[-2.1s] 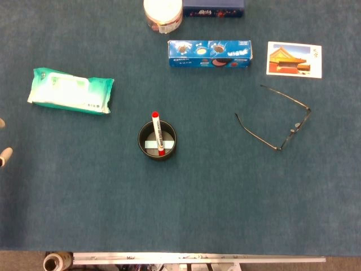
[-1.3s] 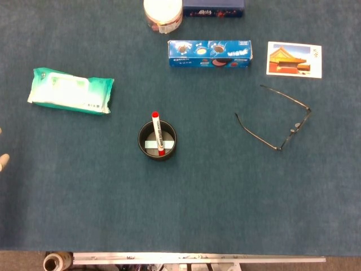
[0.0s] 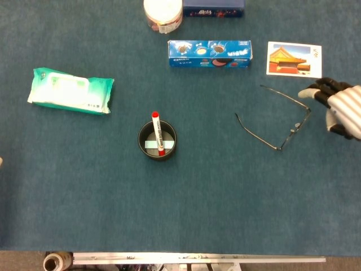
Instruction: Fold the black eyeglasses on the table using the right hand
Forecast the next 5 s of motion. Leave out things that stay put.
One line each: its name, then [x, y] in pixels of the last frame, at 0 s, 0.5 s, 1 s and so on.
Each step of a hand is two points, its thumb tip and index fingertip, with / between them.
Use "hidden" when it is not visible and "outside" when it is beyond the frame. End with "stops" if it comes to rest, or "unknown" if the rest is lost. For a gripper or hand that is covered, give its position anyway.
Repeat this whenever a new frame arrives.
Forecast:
black eyeglasses: [279, 120] [279, 120] [279, 120] [279, 120] [279, 122] [279, 128] [279, 128] [279, 128] [279, 128] [281, 128] [292, 133]
right hand: [329, 111]/[300, 95] [312, 121]/[282, 111] [302, 127]/[275, 122] [298, 133]/[276, 132] [300, 135]/[283, 138] [304, 136]/[295, 146] [303, 133]/[294, 142] [297, 133]/[287, 142] [296, 131]/[286, 139] [299, 135]/[290, 144] [309, 143]/[301, 153]

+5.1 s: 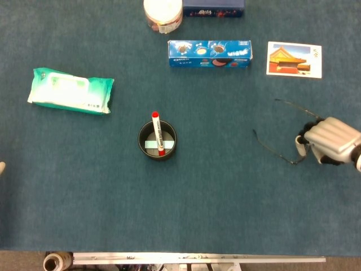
black eyeglasses: [294, 134] [327, 157] [322, 150] stops
left hand: [4, 164]/[0, 141] [10, 162]/[2, 139] [8, 163]/[1, 140] [9, 162]/[1, 139] [9, 161]/[1, 138] [8, 161]/[0, 138] [7, 160]/[0, 137] [9, 159]/[1, 135] [10, 158]/[2, 135] [12, 158]/[4, 135] [14, 159]/[6, 136]
right hand: [311, 145]/[303, 155] [327, 159]/[320, 170] [327, 159]/[319, 169] [328, 154]/[319, 164] [329, 140]/[315, 146] [314, 136]/[294, 127] [297, 157]/[269, 119] [294, 178]/[263, 142] [295, 180]/[266, 148] [301, 181]/[270, 152] [309, 177]/[280, 149]

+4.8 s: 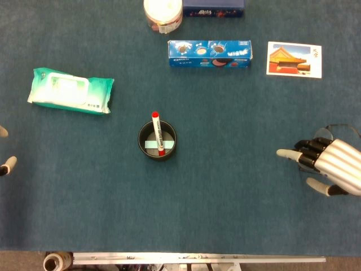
right hand: [307, 180]/[278, 152] [312, 172]/[283, 145] [318, 164]/[291, 136] [322, 156]/[297, 129] [323, 151]/[300, 124] [323, 148]/[300, 121] [324, 145]/[301, 117] [324, 142]/[303, 114] [325, 138]/[304, 109] [337, 130]/[317, 99] [353, 126]/[335, 94]

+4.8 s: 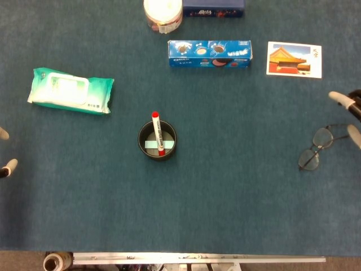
right hand: [349, 126]/[330, 94] [360, 126]/[344, 93] [358, 125]/[341, 93] [348, 128]/[332, 95] [342, 136]/[323, 105] [339, 139]/[320, 108] [342, 135]/[322, 104] [336, 134]/[316, 104] [329, 135]/[308, 106] [330, 133]/[310, 104] [331, 130]/[311, 102]

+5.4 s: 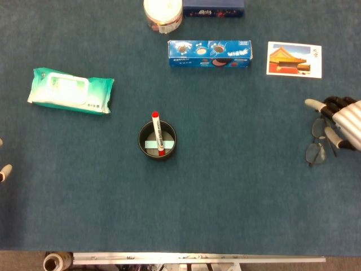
right hand: [326, 129]/[306, 102] [325, 129]/[306, 103] [327, 128]/[307, 102] [326, 126]/[306, 99] [323, 128]/[302, 101] [317, 136]/[294, 110] [315, 137]/[292, 112] [323, 129]/[301, 103] [328, 122]/[307, 95] [322, 121]/[303, 95] [319, 123]/[299, 98]

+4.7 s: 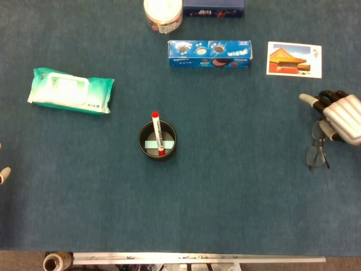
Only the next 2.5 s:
left hand: [10, 169]/[0, 146] [8, 169]/[0, 147] [10, 169]/[1, 147] [15, 159]/[7, 137] [19, 151]/[12, 129] [20, 149]/[14, 126]
right hand: [320, 122]/[301, 97] [318, 124]/[297, 99] [318, 124]/[297, 100] [345, 111]/[331, 82] [360, 103]/[351, 71] outside

